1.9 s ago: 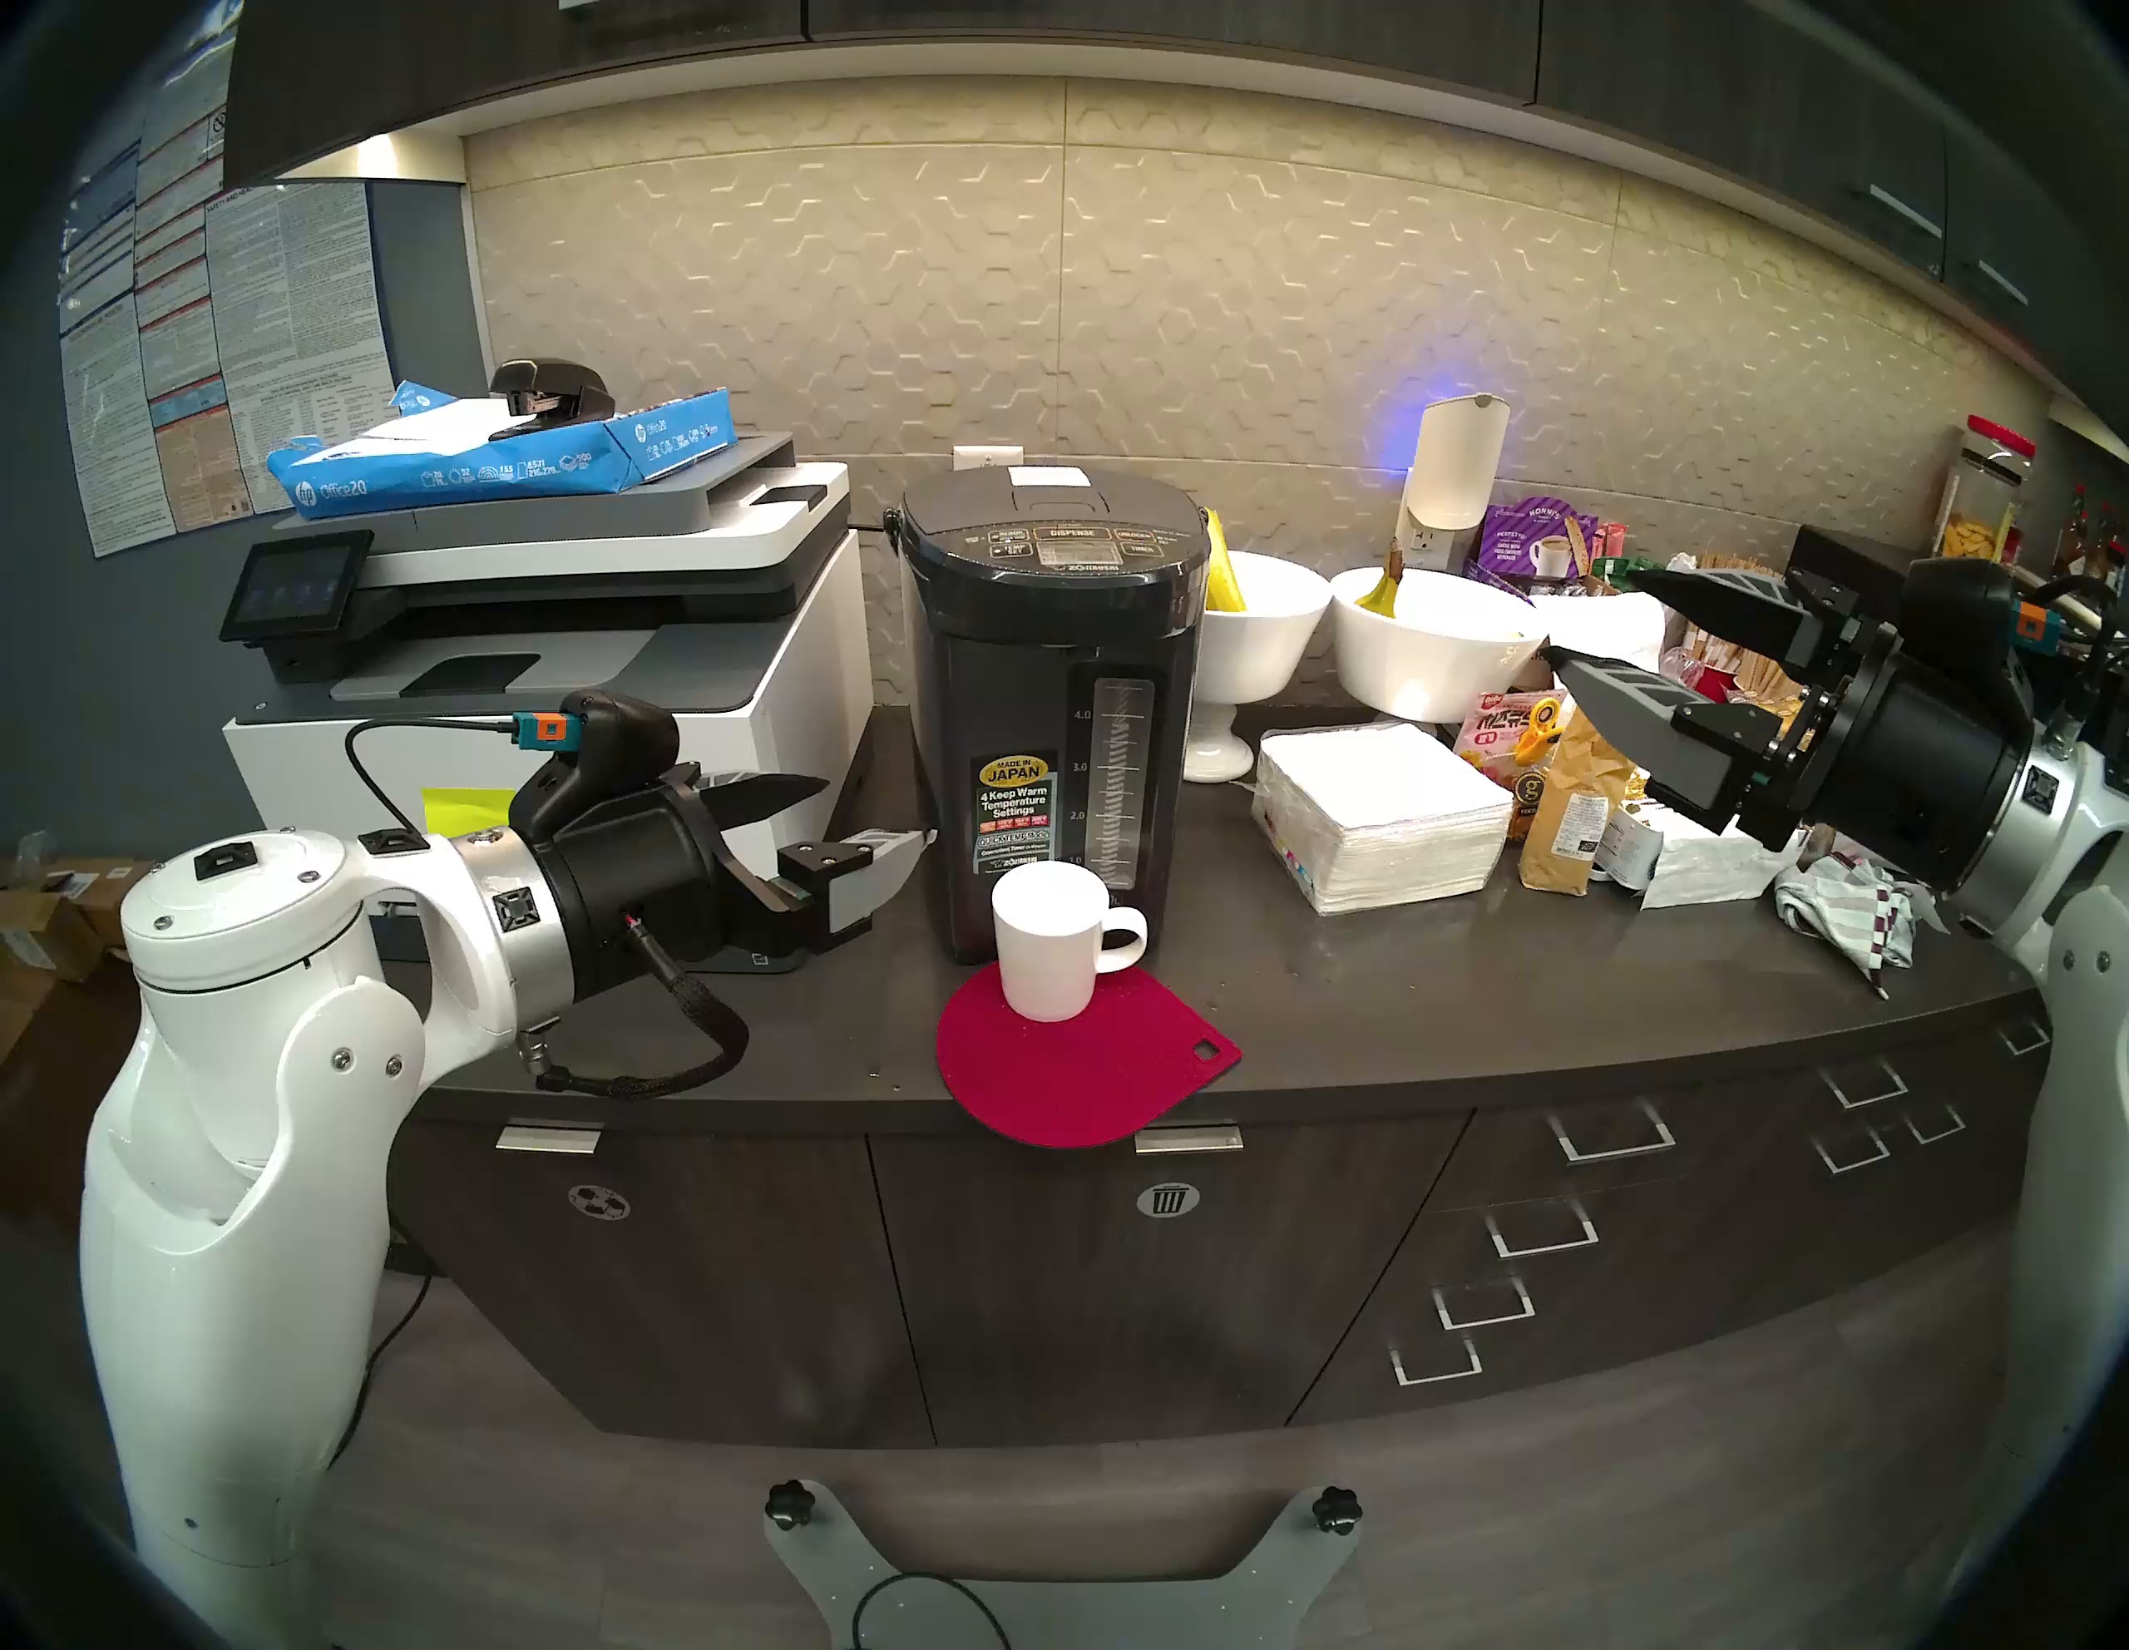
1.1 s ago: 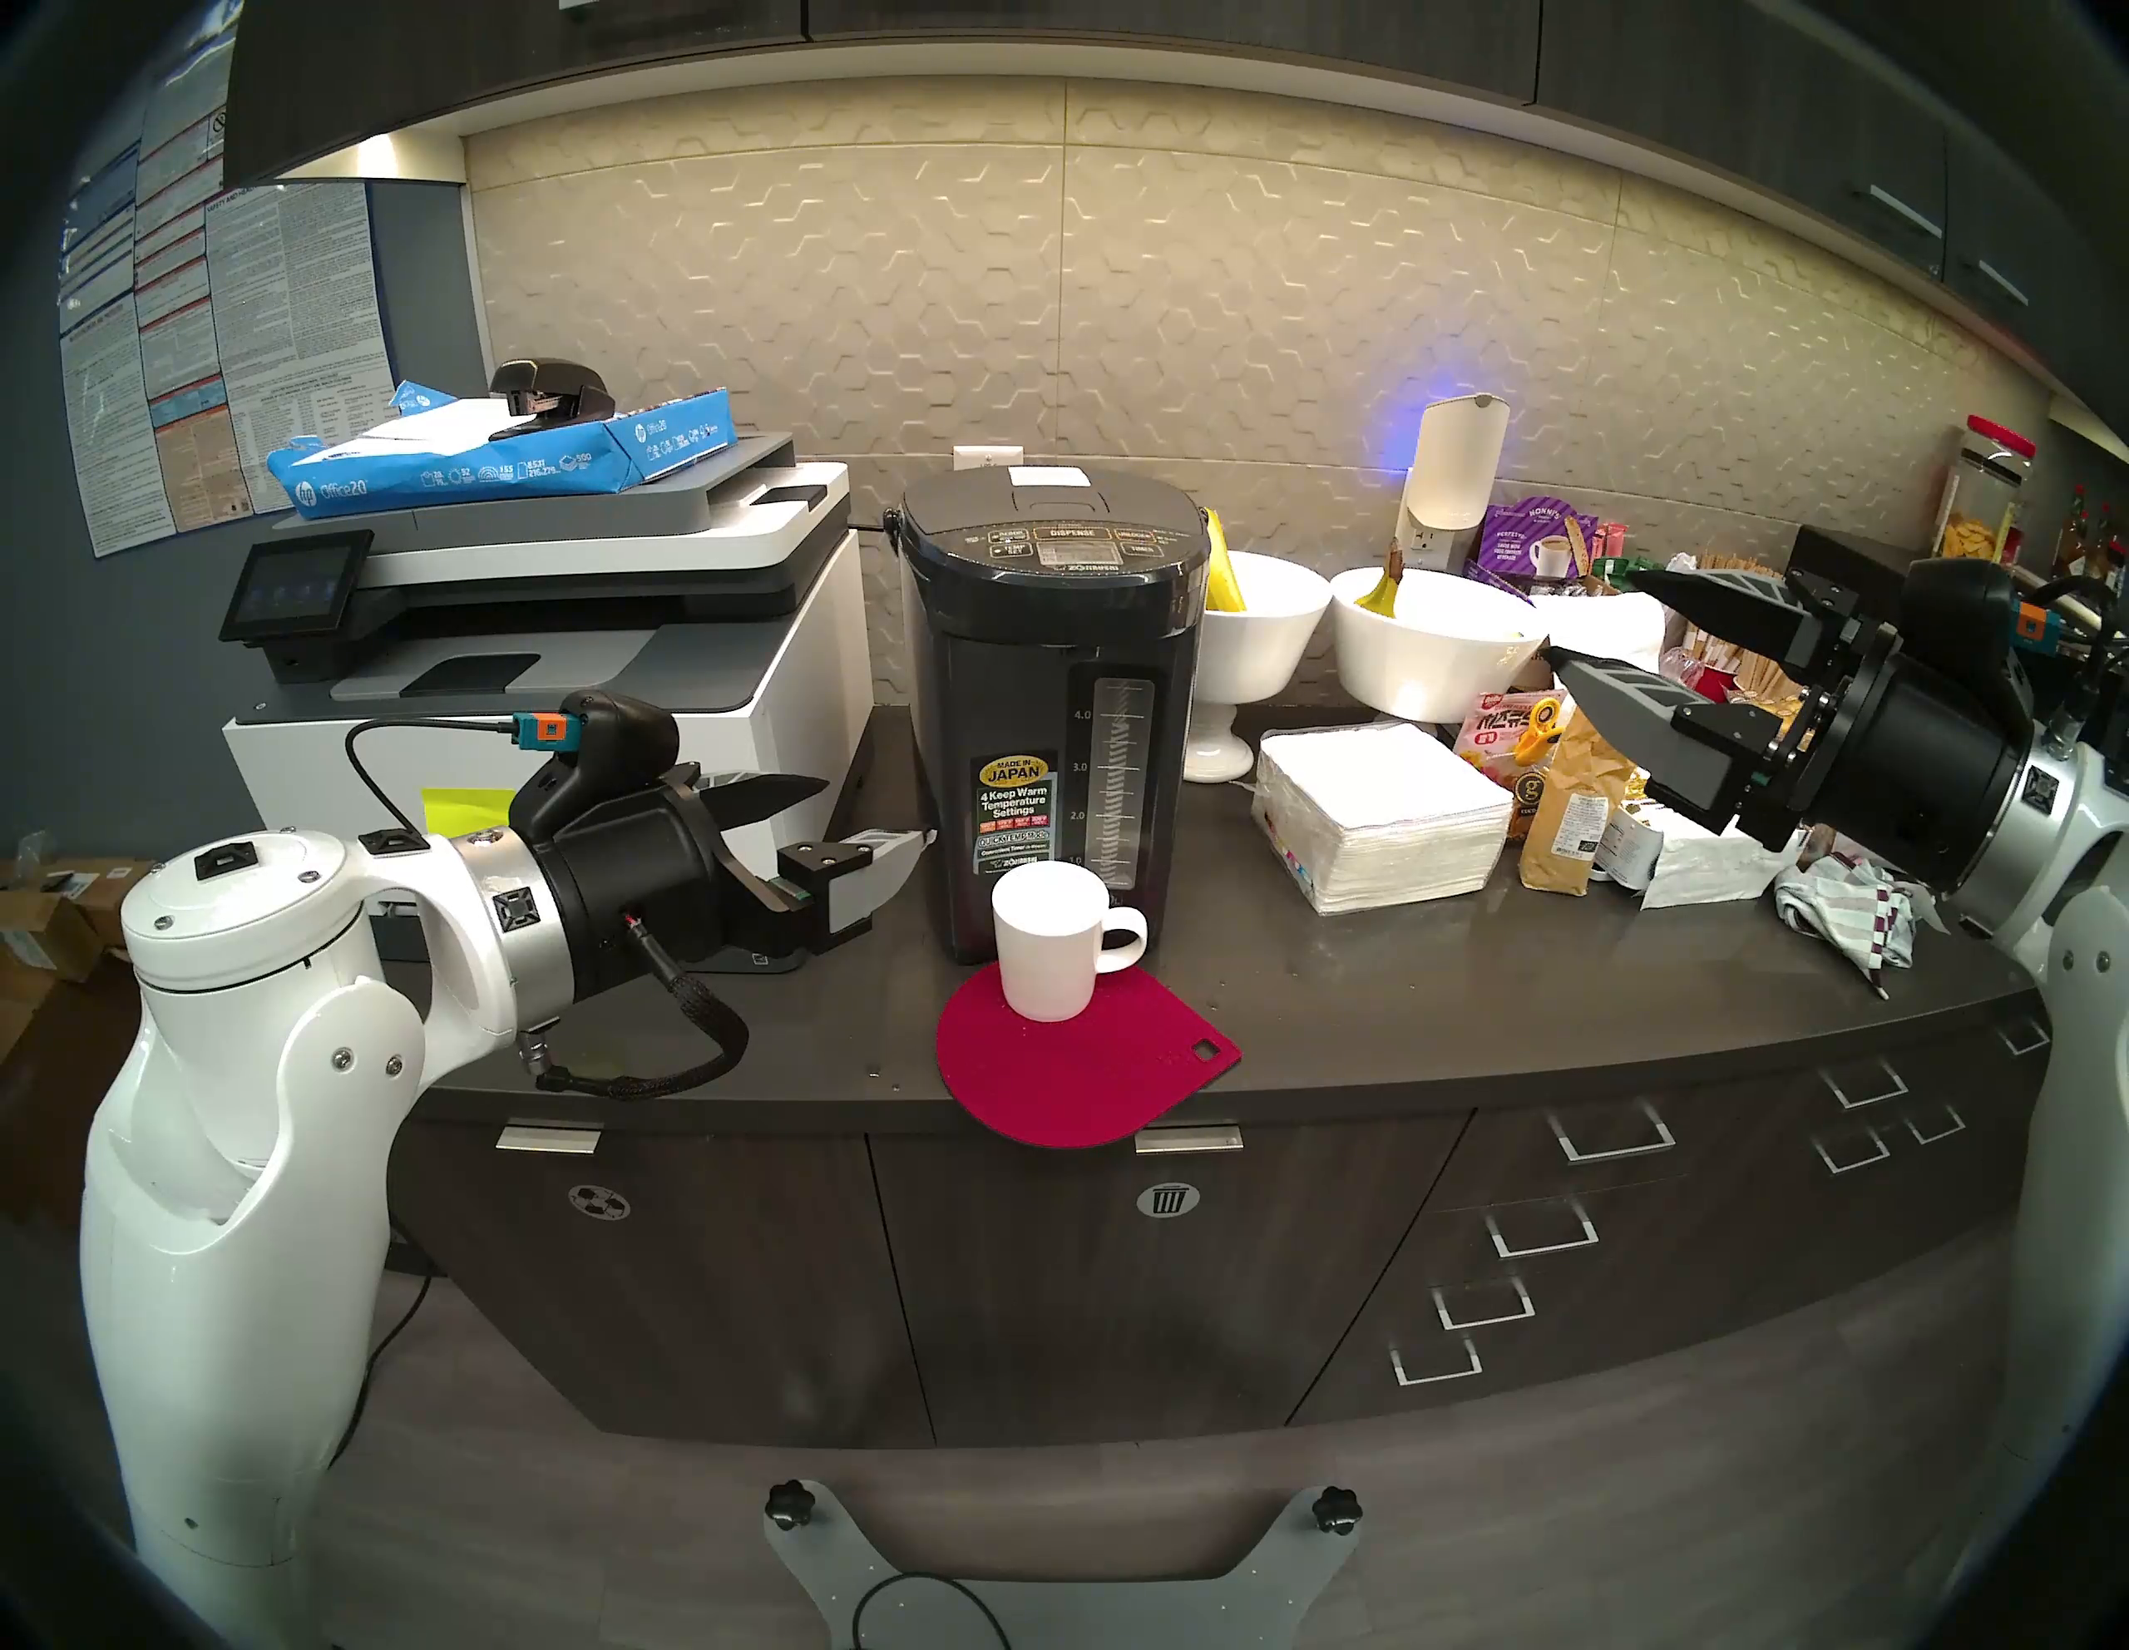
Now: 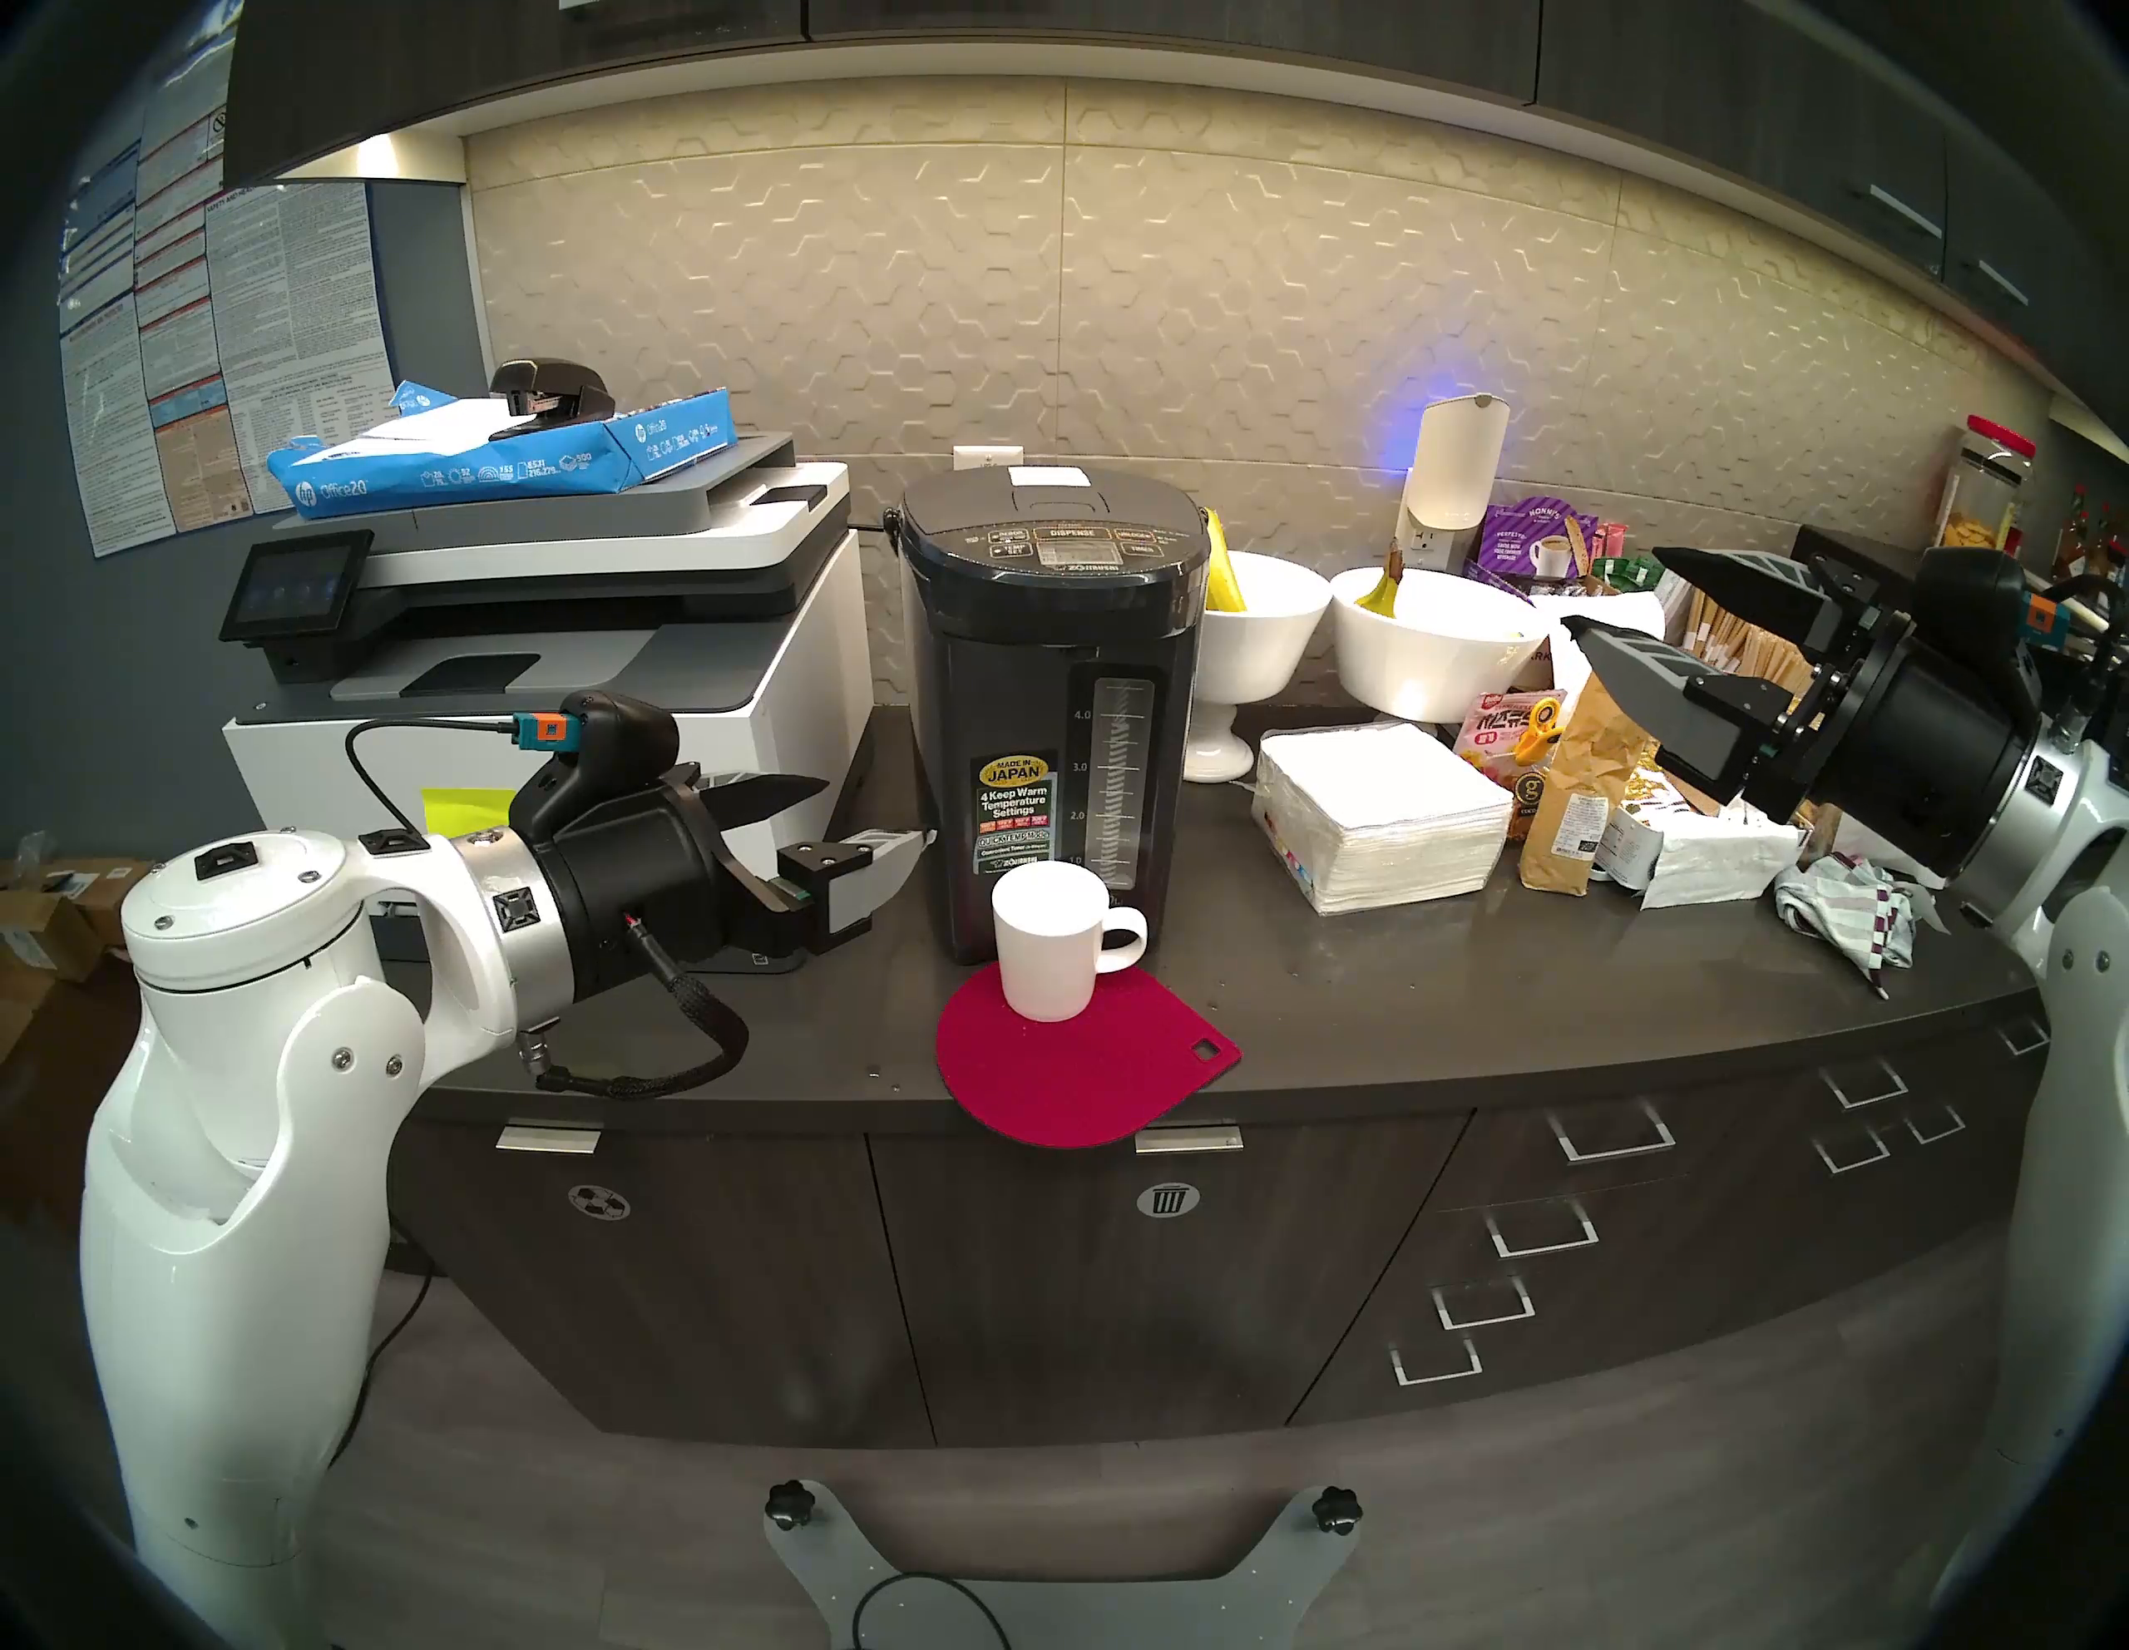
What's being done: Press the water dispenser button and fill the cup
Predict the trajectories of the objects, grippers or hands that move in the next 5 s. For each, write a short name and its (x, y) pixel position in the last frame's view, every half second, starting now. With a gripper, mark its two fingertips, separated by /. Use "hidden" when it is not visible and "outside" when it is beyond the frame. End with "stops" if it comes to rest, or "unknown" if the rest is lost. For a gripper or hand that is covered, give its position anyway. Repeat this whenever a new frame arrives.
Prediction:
robot's right gripper: (1672, 566)/(1583, 633) (1691, 554)/(1600, 612) (1743, 490)/(1646, 539) (1760, 490)/(1664, 526) (1858, 386)/(1790, 376) outside/(1827, 335) outside outside (1722, 431)/(1604, 495) (1543, 517)/(1443, 622) (1543, 466)/(1457, 586)

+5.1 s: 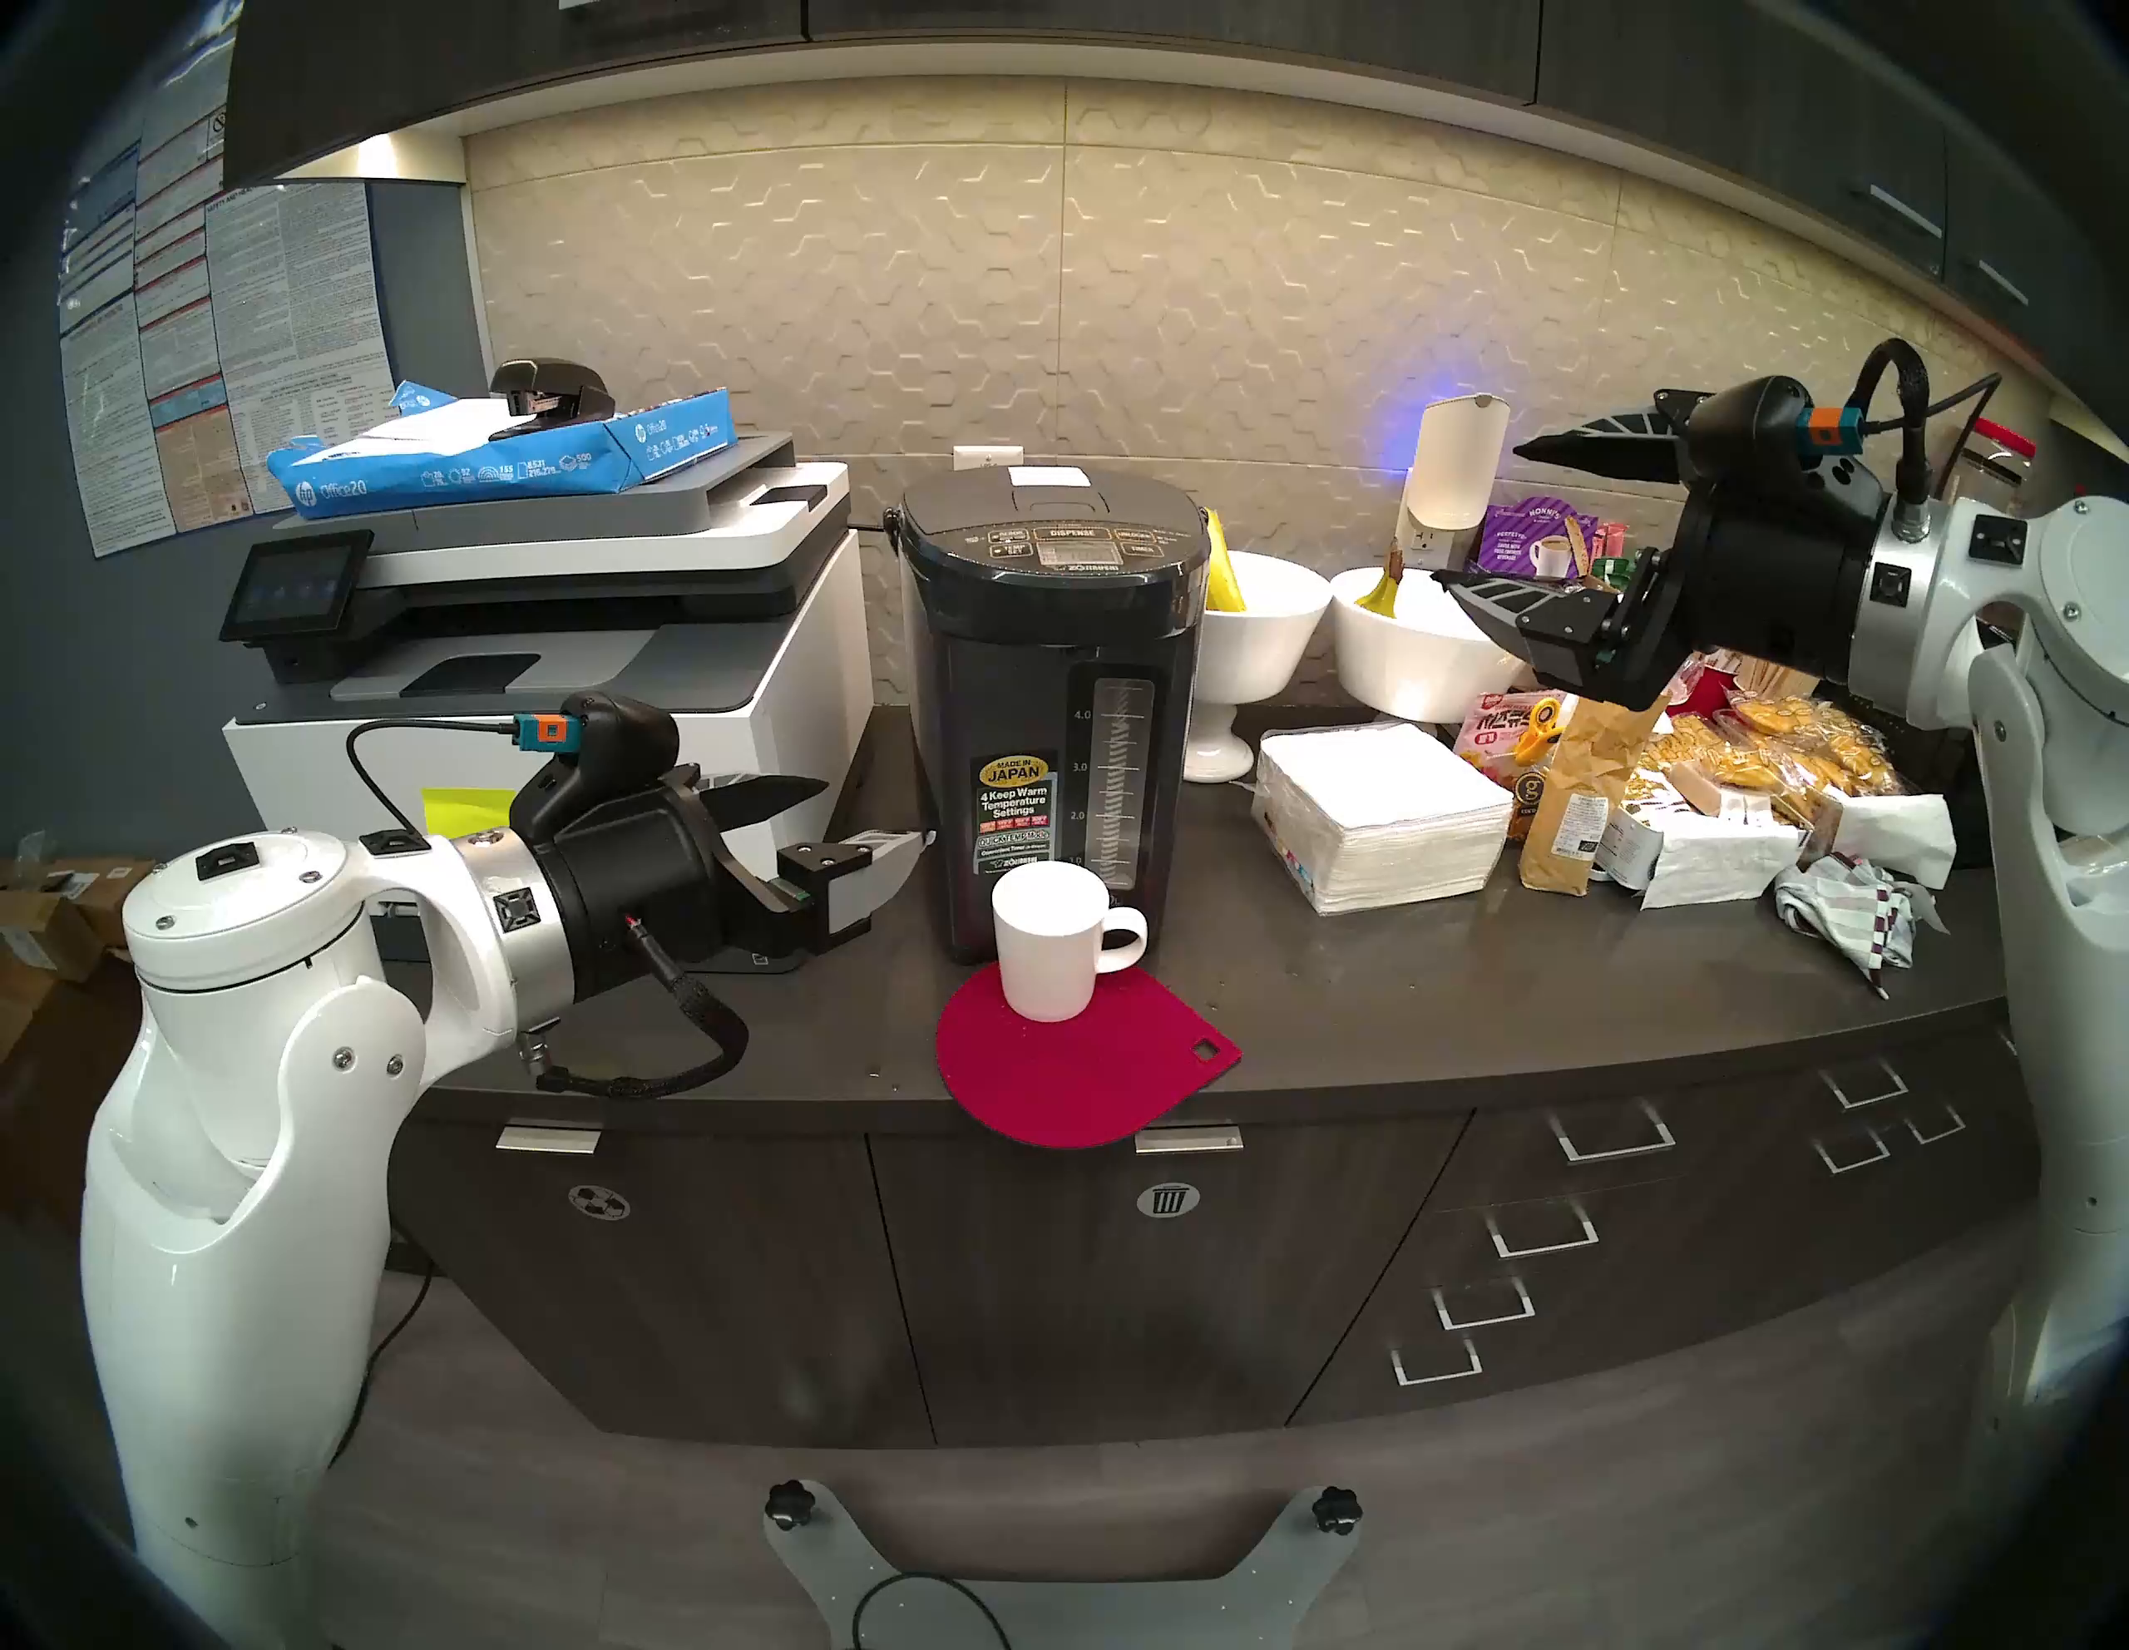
robot's right gripper: (1538, 457)/(1454, 579) (1478, 437)/(1399, 556) (1455, 339)/(1368, 459) (1446, 234)/(1346, 341) (1385, 234)/(1290, 335) (1377, 242)/(1296, 356) (1393, 206)/(1311, 324) (1378, 229)/(1304, 344) (1309, 240)/(1245, 357) (1256, 187)/(1193, 317) (1251, 215)/(1195, 340)

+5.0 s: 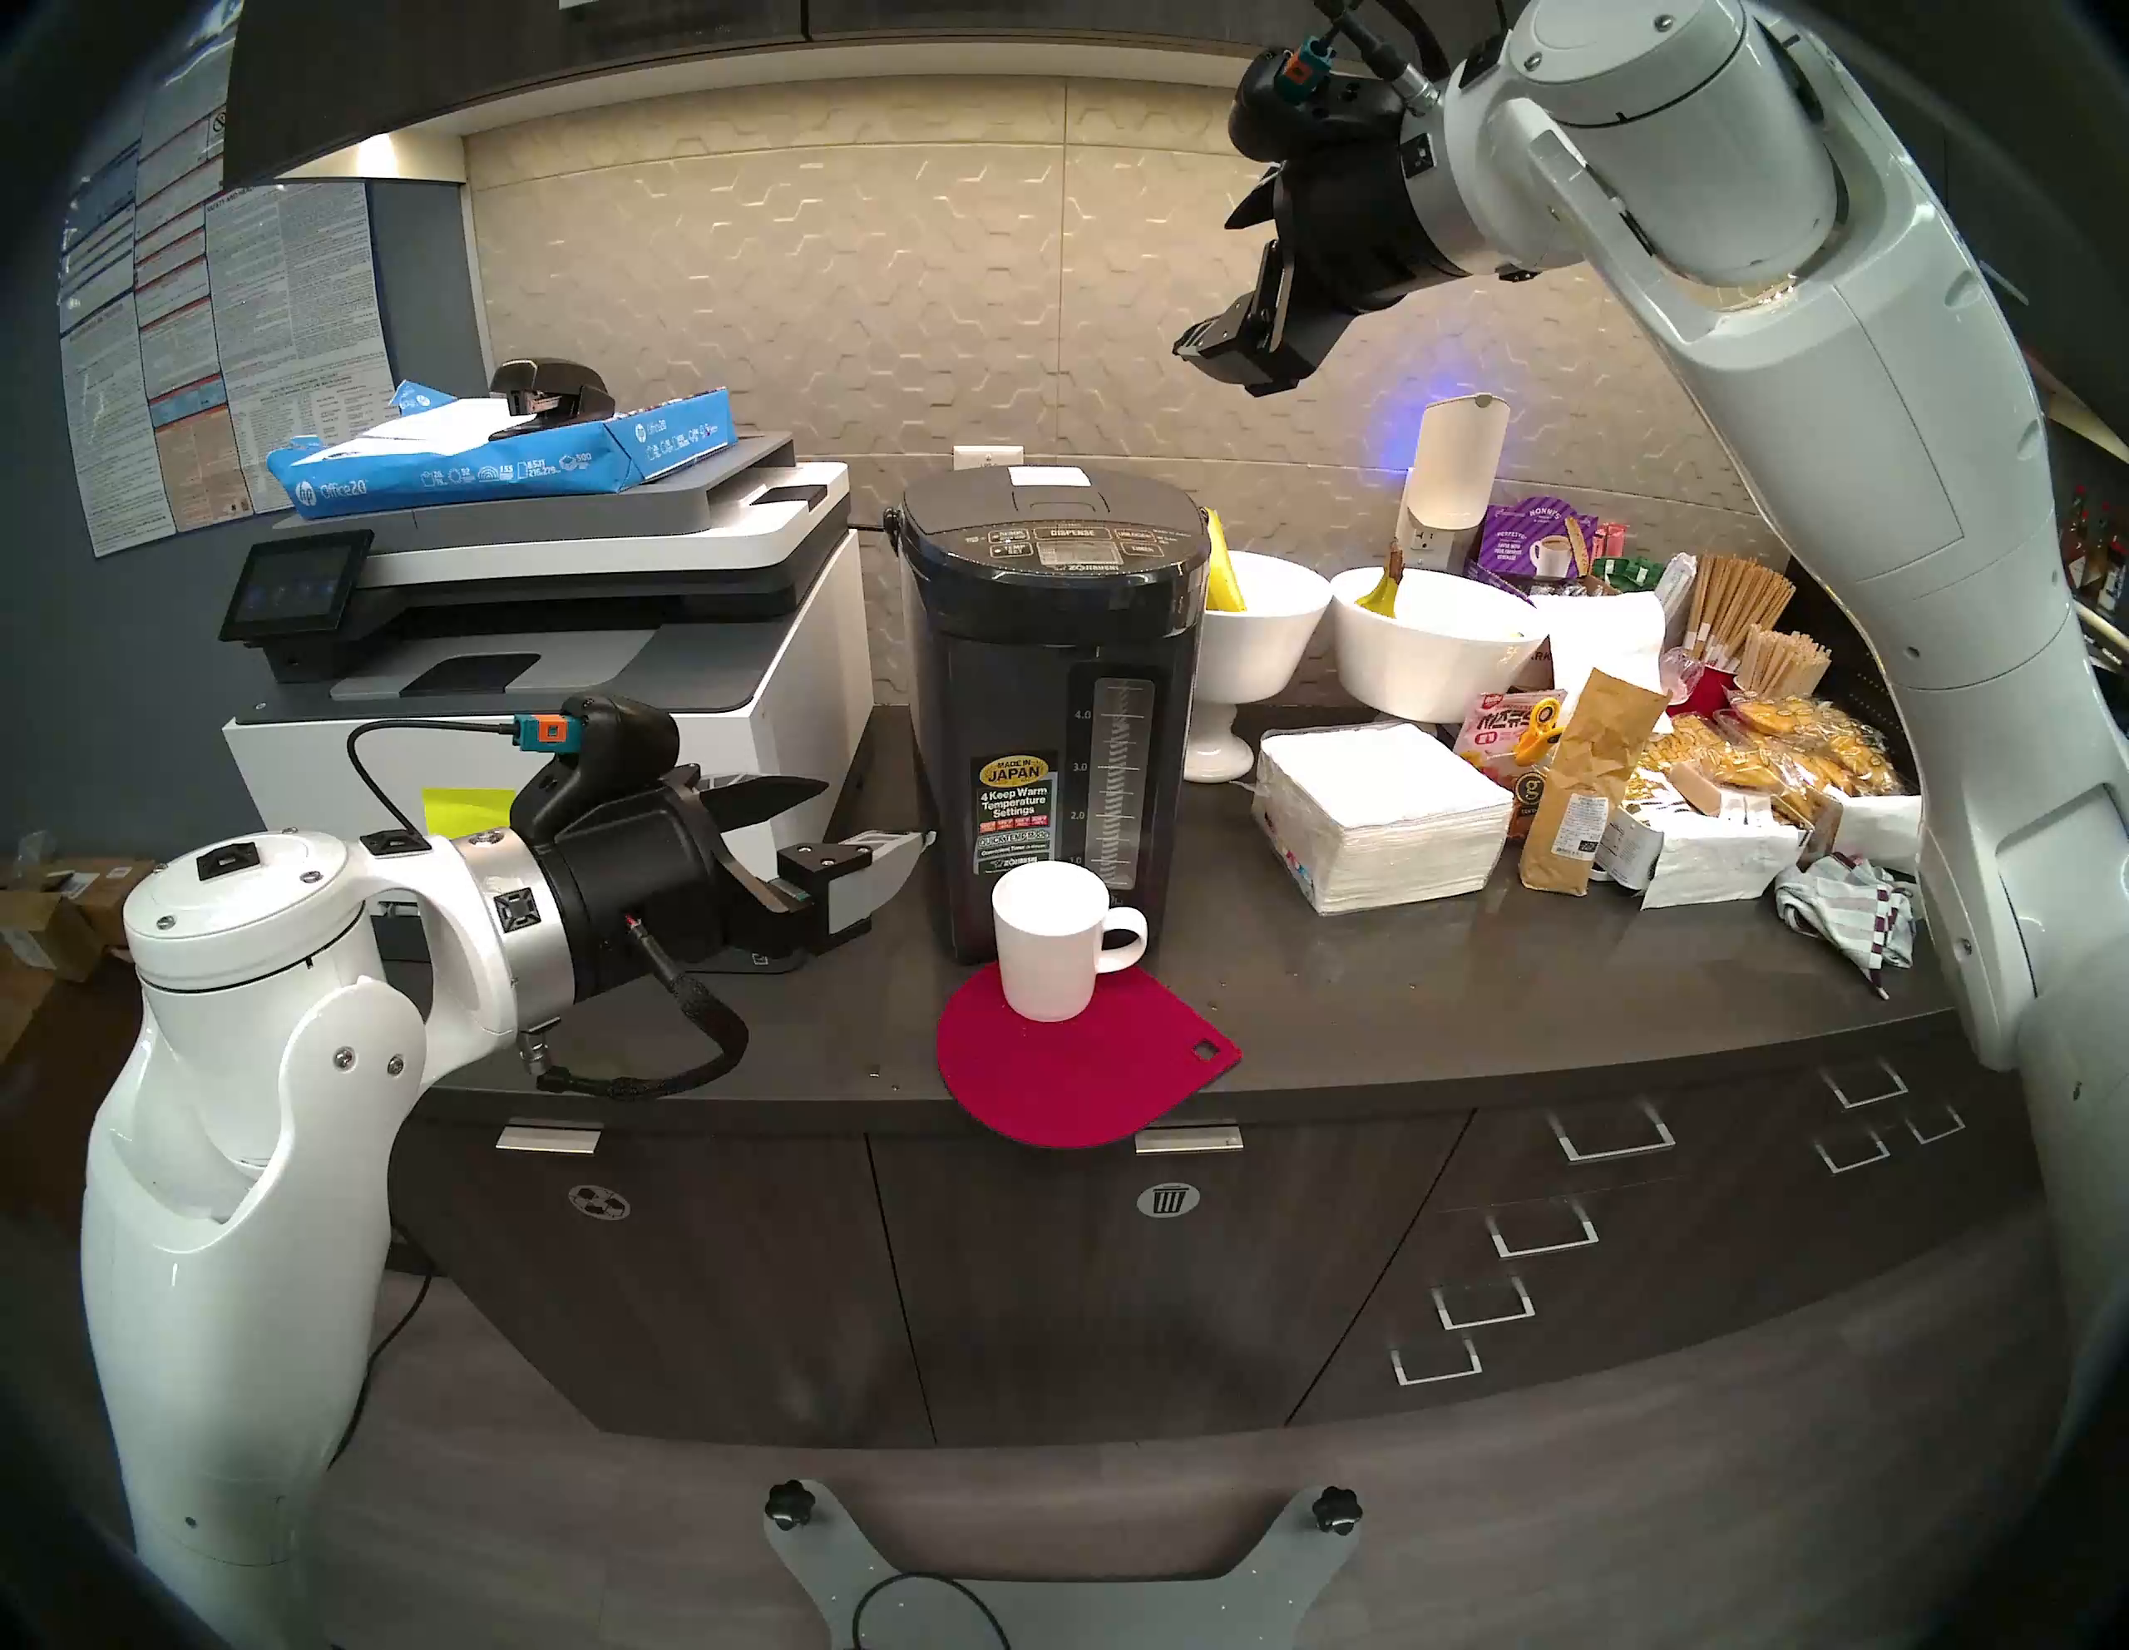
robot's right gripper: (1251, 215)/(1195, 340) (1240, 181)/(1190, 310) (1205, 216)/(1179, 355) (1226, 255)/(1232, 388) (1215, 303)/(1236, 433) (1183, 337)/(1183, 344) (1178, 359)/(1178, 363) (1176, 437)/(1176, 441) (1192, 459)/(1192, 462) (1163, 474)/(1163, 478) (1158, 482)/(1158, 486)

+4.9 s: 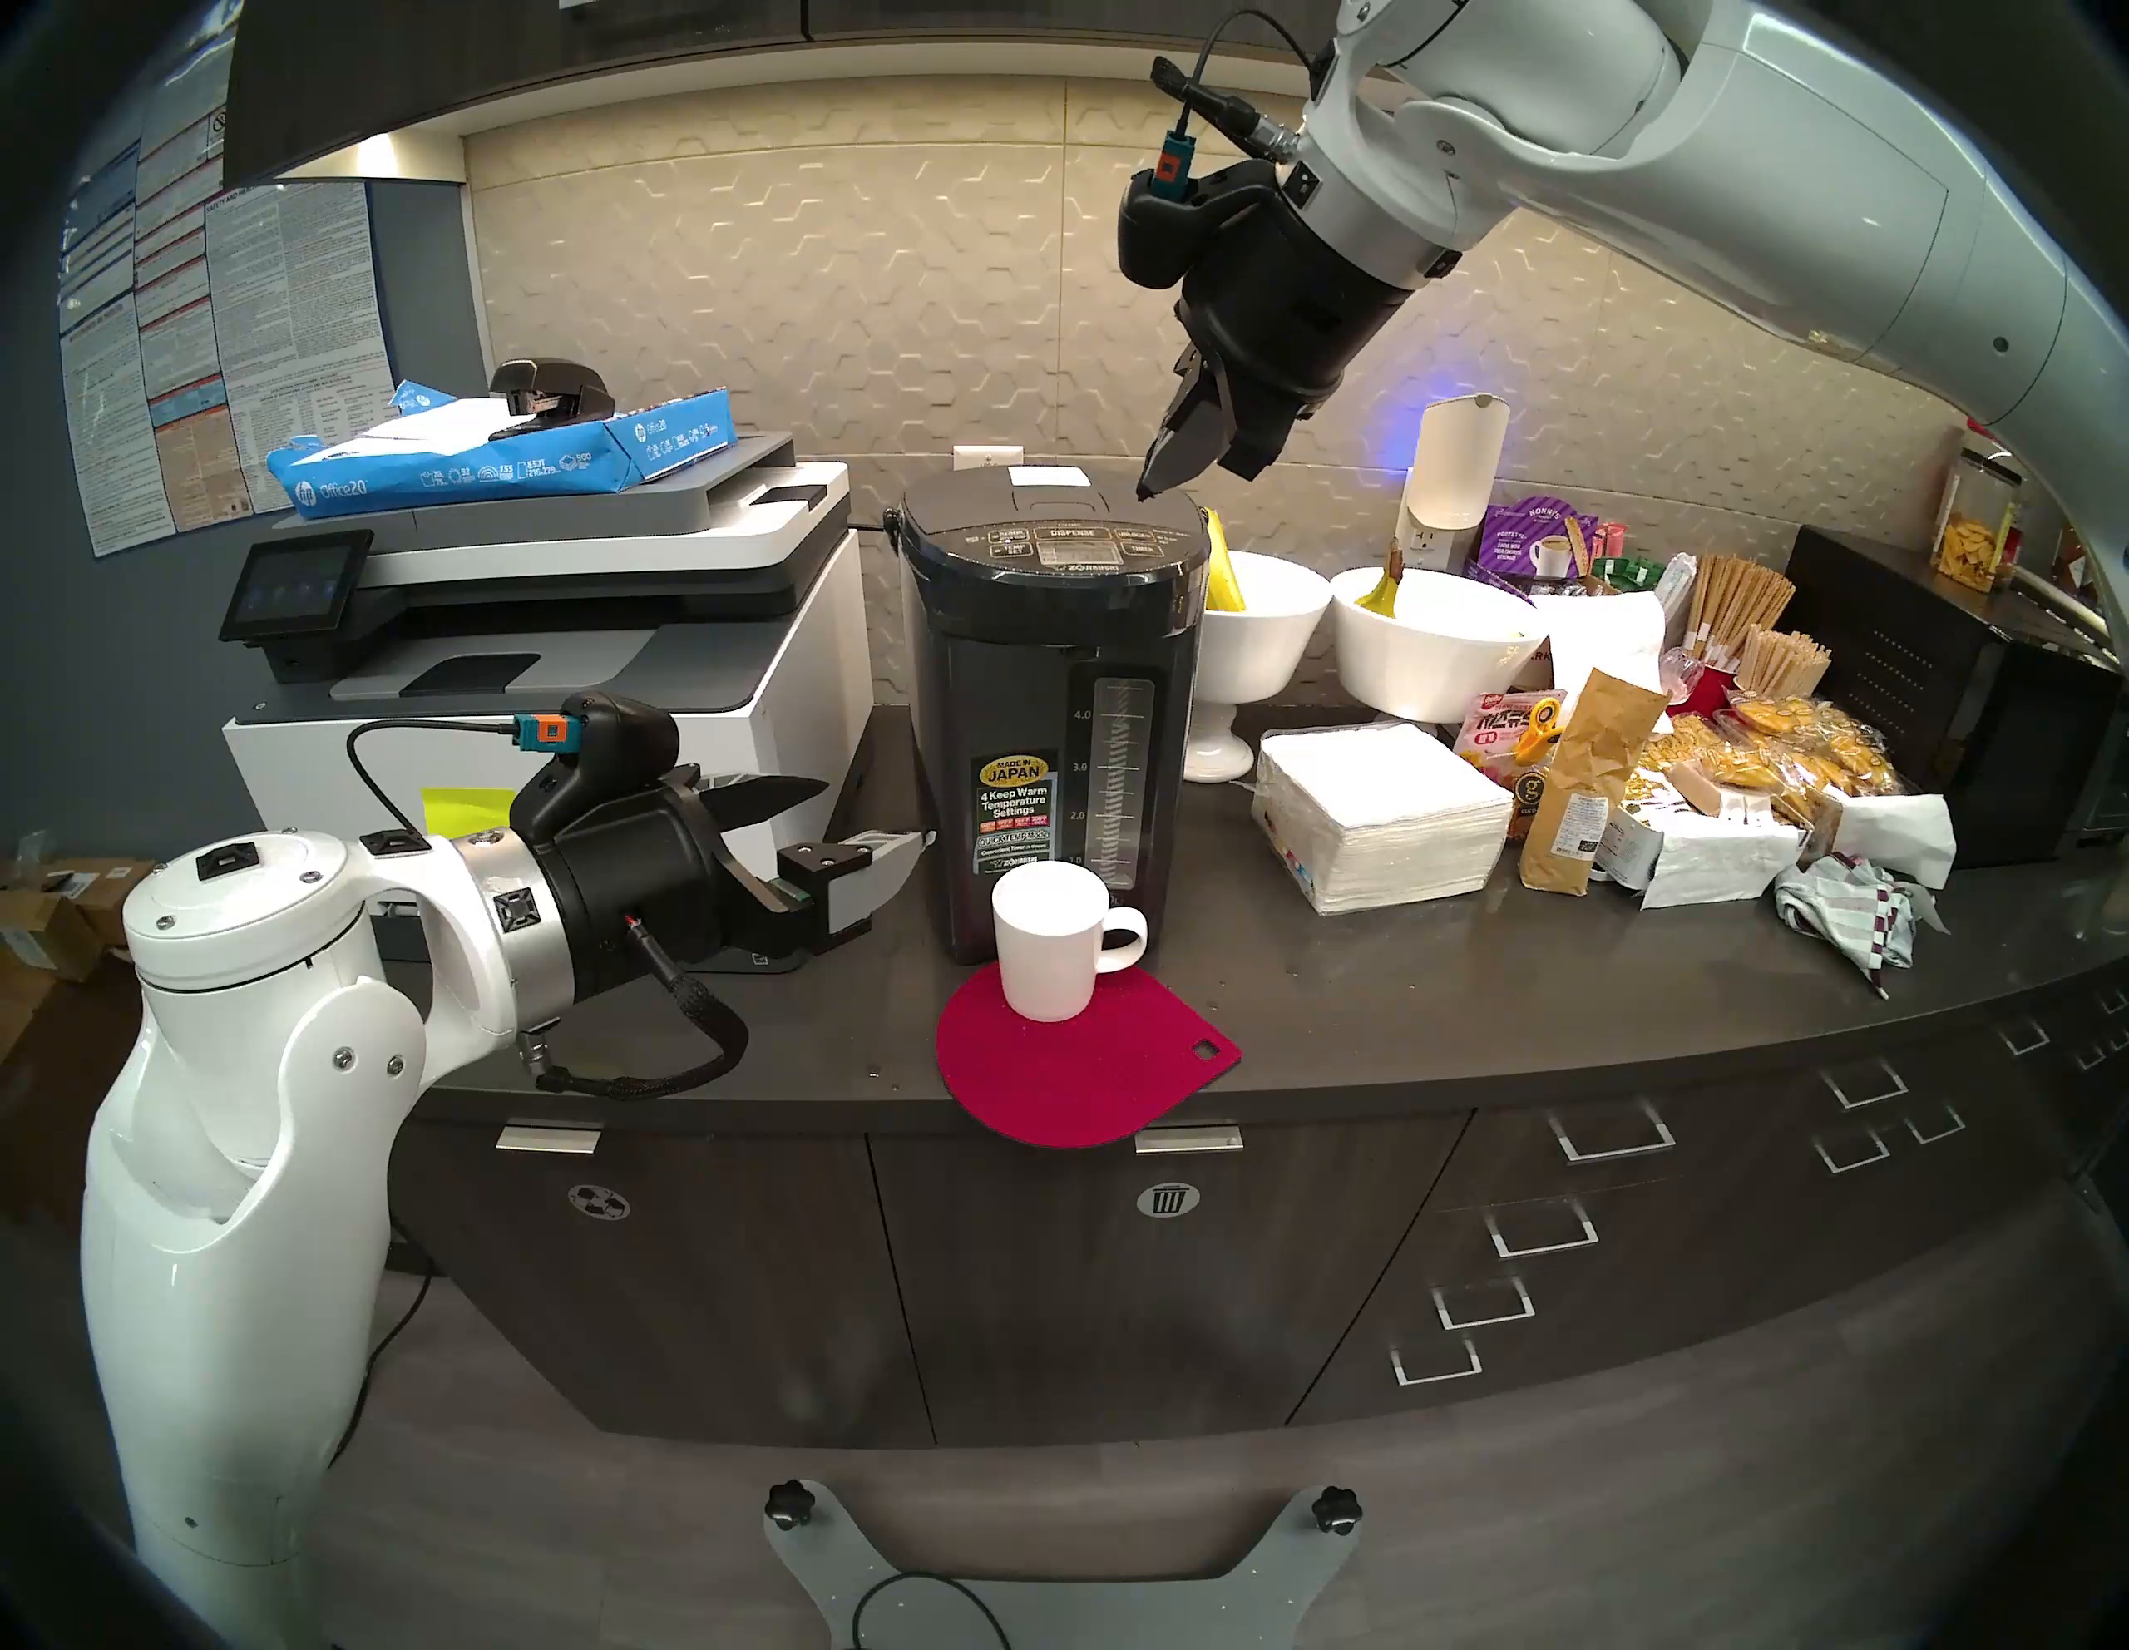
robot's right gripper: (1160, 481)/(1160, 485) (1145, 495)/(1145, 499) (1141, 509)/(1140, 513) (1156, 516)/(1156, 520) (1152, 532)/(1152, 536) (1157, 537)/(1156, 541) (1157, 532)/(1156, 535) (1130, 504)/(1129, 508) (1105, 489)/(1104, 494) (1081, 497)/(1080, 500) (1081, 504)/(1081, 508)

